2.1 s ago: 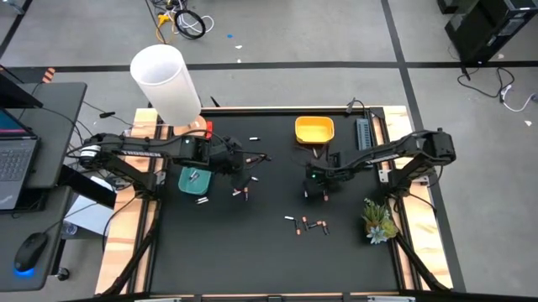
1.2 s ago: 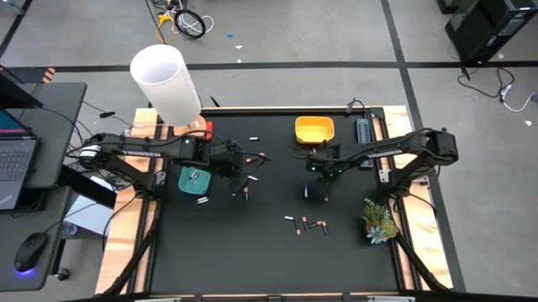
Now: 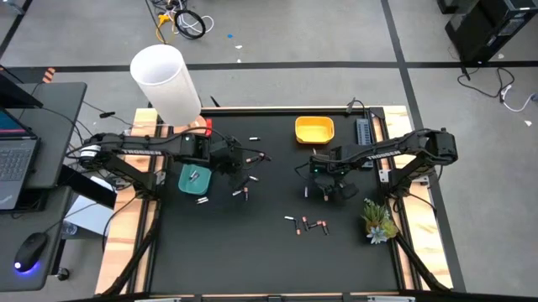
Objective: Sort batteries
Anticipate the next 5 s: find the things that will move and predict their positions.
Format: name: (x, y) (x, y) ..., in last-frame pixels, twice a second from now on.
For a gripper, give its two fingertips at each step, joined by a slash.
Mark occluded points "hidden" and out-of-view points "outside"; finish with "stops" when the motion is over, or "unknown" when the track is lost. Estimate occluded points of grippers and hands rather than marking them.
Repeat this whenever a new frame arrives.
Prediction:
black and copper battery: (324, 188) (324, 188) (324, 188) (315, 180) hidden hidden hidden hidden hidden (311, 127) (311, 127)
left gripper: (231, 165)/(236, 174) (231, 165)/(236, 174) (231, 165)/(236, 174) (231, 165)/(236, 174) (232, 166)/(237, 175) (233, 163)/(240, 173) (235, 160)/(242, 170) (236, 158)/(244, 169) (236, 159)/(245, 170) (237, 159)/(246, 170) (239, 156)/(248, 166)
right gripper: (329, 186)/(319, 188) (327, 187)/(320, 190) (326, 187)/(321, 190) (318, 180)/(313, 182) (314, 138)/(309, 141) (312, 133)/(308, 138) (310, 129)/(306, 135) (312, 137)/(307, 145) (320, 164)/(313, 172) (325, 187)/(318, 195) (325, 193)/(318, 198)

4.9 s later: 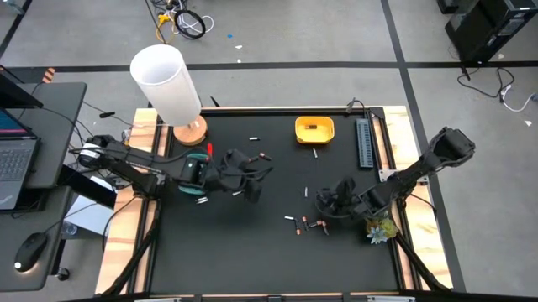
black and copper battery: hidden hidden (319, 190) hidden hidden hidden hidden (320, 129) stops
left gripper: (239, 156)/(248, 166) (240, 157)/(249, 167) (240, 155)/(249, 165) (240, 150)/(250, 160) (239, 147)/(249, 157) (238, 148)/(248, 158) (237, 152)/(246, 163) (234, 167)/(243, 177) (232, 178)/(241, 188) stops
right gripper: (325, 192)/(318, 198) (324, 195)/(319, 198) (322, 190)/(317, 194) (318, 177)/(314, 180) (312, 155)/(308, 159) (314, 129)/(311, 134) (311, 133)/(309, 141) (313, 168)/(310, 177) (324, 201)/(318, 210) (326, 212)/(319, 219) (328, 223)/(320, 227)

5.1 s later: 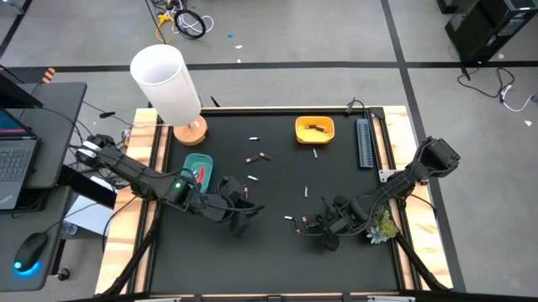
left gripper: (230, 180)/(240, 190) (232, 177)/(241, 187) (233, 174)/(242, 184) (233, 173)/(242, 182) (233, 173)/(242, 182) (235, 162)/(244, 172) (237, 152)/(246, 162) (238, 150)/(246, 160) (237, 161)/(243, 171) (238, 160)/(243, 170) (241, 157)/(244, 167)
right gripper: (329, 225)/(320, 229) (328, 225)/(322, 229) (328, 226)/(323, 228) (327, 220)/(322, 222) (324, 204)/(319, 206) (319, 174)/(315, 178) (315, 145)/(311, 150) (307, 129)/(304, 135) (291, 133)/(290, 143) (295, 140)/(295, 149) (302, 146)/(302, 153)

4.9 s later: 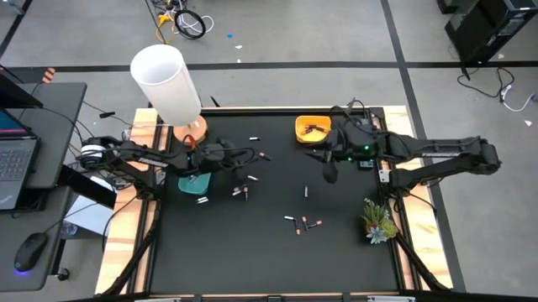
black and copper battery: (252, 159) hidden hidden hidden hidden hidden hidden hidden hidden (285, 158) (285, 159)
left gripper: (240, 157)/(243, 168) (248, 156)/(250, 166) (249, 156)/(252, 165) (250, 157)/(253, 163) (250, 157)/(253, 162) (253, 155)/(255, 160) (261, 153)/(262, 157) (271, 153)/(271, 157) (281, 154)/(280, 158) (287, 156)/(286, 160) (287, 158)/(286, 162)
right gripper: (303, 146)/(303, 154) (298, 146)/(298, 153) (298, 146)/(298, 153) (298, 146)/(298, 153) (298, 146)/(298, 153) (298, 146)/(298, 153) (301, 152)/(301, 159) (301, 153)/(301, 163) (298, 150)/(297, 164) (291, 149)/(291, 165) (280, 152)/(280, 165)

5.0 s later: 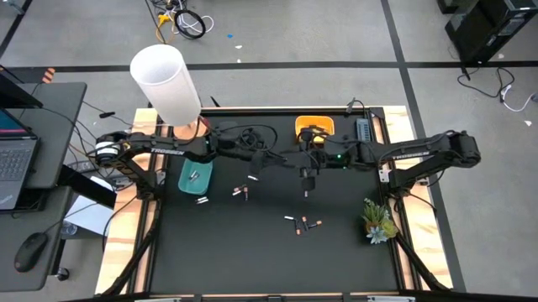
right gripper: (280, 152)/(280, 165) (277, 154)/(277, 167) (277, 157)/(277, 169) (281, 153)/(281, 163) (281, 152)/(281, 163) (280, 153)/(280, 161) (278, 154)/(278, 159) (281, 152)/(281, 157) (293, 142)/(293, 146) (305, 131)/(305, 135) (316, 128)/(315, 132)

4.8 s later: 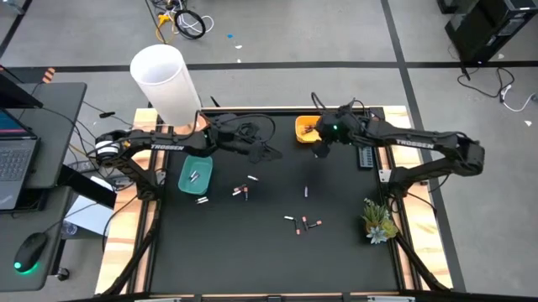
left gripper: (282, 153)/(279, 159) (282, 157)/(279, 163) (281, 161)/(277, 167) (266, 171)/(263, 178) (252, 181)/(248, 189) (238, 191)/(234, 200) (238, 193)/(234, 201) (235, 195)/(232, 203) (229, 200)/(231, 208) stops
right gripper: (313, 127)/(313, 131) (320, 129)/(319, 134) (320, 127)/(318, 135) (313, 146)/(311, 154) (306, 166)/(304, 173) (299, 185)/(298, 192) (304, 196)/(300, 203) (302, 211)/(294, 215) (300, 220)/(291, 223) (300, 222)/(292, 225) (299, 224)/(292, 226)

